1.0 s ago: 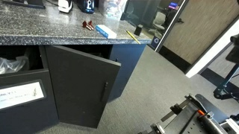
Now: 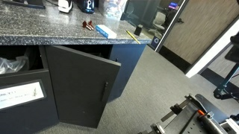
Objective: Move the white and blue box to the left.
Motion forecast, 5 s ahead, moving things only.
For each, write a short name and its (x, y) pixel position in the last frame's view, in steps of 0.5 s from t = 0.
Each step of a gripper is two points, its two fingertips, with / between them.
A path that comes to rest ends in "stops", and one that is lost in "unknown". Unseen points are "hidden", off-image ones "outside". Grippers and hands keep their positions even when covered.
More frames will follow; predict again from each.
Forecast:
white and blue box: (106, 32) (106, 32) (106, 32) (106, 32) (106, 32) (106, 32) (101, 28) (87, 19) (74, 9) (67, 24) (72, 32)
black robot gripper: outside outside outside (123, 33)/(138, 34) (114, 34)/(129, 34) (105, 35)/(120, 35) (94, 32)/(109, 31) (81, 22)/(95, 20) (67, 12)/(82, 10) (61, 27)/(76, 26) (66, 35)/(81, 33)

